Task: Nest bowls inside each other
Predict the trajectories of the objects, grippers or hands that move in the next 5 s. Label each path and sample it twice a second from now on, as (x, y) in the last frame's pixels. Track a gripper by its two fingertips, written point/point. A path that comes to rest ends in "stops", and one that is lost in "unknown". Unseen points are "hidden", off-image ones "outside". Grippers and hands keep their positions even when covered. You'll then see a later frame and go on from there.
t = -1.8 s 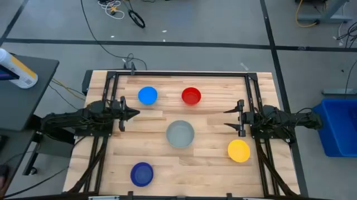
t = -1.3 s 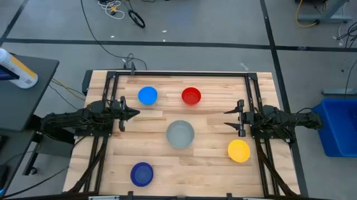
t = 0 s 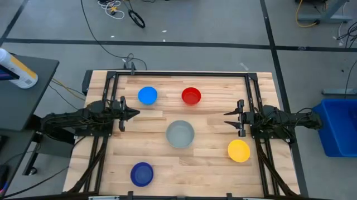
robot's right gripper: (224, 122)/(223, 115) (224, 121)/(223, 115) (224, 121)/(223, 116) (224, 120)/(223, 116) (224, 120)/(224, 116) (224, 117)/(224, 113) (222, 112)/(222, 110) (219, 110)/(219, 110) (213, 117)/(215, 110) (209, 125)/(211, 117) (212, 128)/(214, 120)

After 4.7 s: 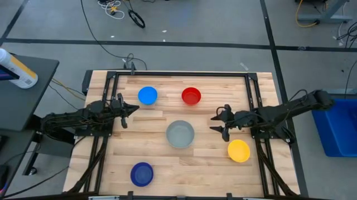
robot's left gripper: (139, 107)/(140, 107) (139, 107)/(140, 107) (139, 107)/(140, 107) (141, 104)/(142, 104) (149, 102)/(151, 106) (154, 97)/(157, 103) (154, 96)/(157, 101) (156, 99)/(160, 103) (157, 98)/(160, 103) (158, 100)/(159, 101) (158, 100)/(158, 100)
robot's right gripper: (210, 128)/(211, 119) (208, 126)/(209, 117) (192, 118)/(193, 109) stops

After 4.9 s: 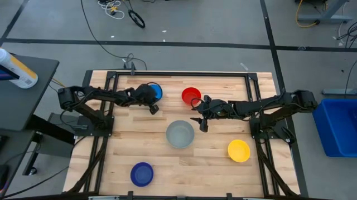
light blue bowl: (152, 93) (153, 93) (153, 93) (153, 93) (153, 93) (156, 94) (160, 95) (167, 102) (173, 113) (177, 126) (177, 129)
robot's left gripper: (158, 100)/(158, 100) (158, 99)/(158, 99) (158, 99)/(158, 99) (158, 99)/(158, 100) (158, 99)/(158, 100) (161, 100)/(161, 100) (166, 103)/(166, 103) (172, 112)/(172, 112) (175, 124)/(175, 124) (176, 136)/(176, 136) (176, 139)/(176, 139)
robot's right gripper: (191, 119)/(192, 110) (189, 120)/(190, 112) (201, 114)/(202, 108) (217, 114)/(218, 108) (219, 118)/(219, 113) (220, 122)/(219, 117) (221, 127)/(220, 122) (219, 114)/(220, 110) stops

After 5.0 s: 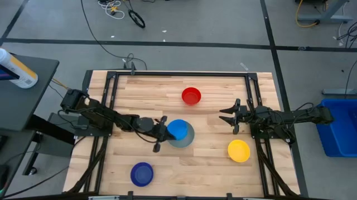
robot's left gripper: (176, 139)/(176, 139) (176, 140)/(176, 140) (179, 142)/(179, 142) (180, 139)/(180, 140) (182, 138)/(181, 143) (184, 129)/(183, 136) (161, 113)/(162, 120) (147, 110)/(148, 117) stops
robot's right gripper: (219, 117)/(220, 111) (219, 117)/(220, 111) (219, 117)/(220, 110) (219, 118)/(219, 110) (218, 118)/(219, 109) (219, 123)/(219, 114) (219, 123)/(219, 114) (221, 126)/(219, 119) (218, 126)/(217, 121) (217, 126)/(217, 123) (221, 128)/(219, 125)

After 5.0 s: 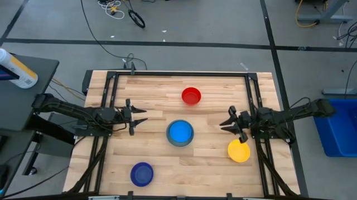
robot's right gripper: (221, 128)/(219, 125) (230, 144)/(227, 141) (232, 139)/(231, 136) (234, 143)/(234, 141) (237, 146)/(236, 143) (239, 143)/(239, 140) (239, 143)/(241, 137) (236, 144)/(238, 139) (238, 144)/(240, 138) (237, 140)/(239, 134) (238, 141)/(240, 134)

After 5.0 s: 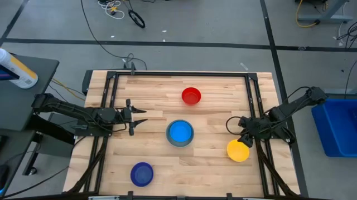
yellow bowl: (238, 150) (238, 150) (238, 150) (232, 151) (221, 145) (211, 135) (213, 128) (218, 126) (221, 131) (220, 140) (214, 133)
robot's right gripper: (238, 141)/(240, 134) (237, 141)/(239, 136) (236, 143)/(238, 138) (235, 144)/(235, 144) (223, 136)/(223, 136) (214, 123)/(214, 123) (217, 119)/(217, 119) (220, 117)/(220, 117) (229, 116)/(229, 116) (223, 130)/(223, 130) (214, 121)/(214, 121)

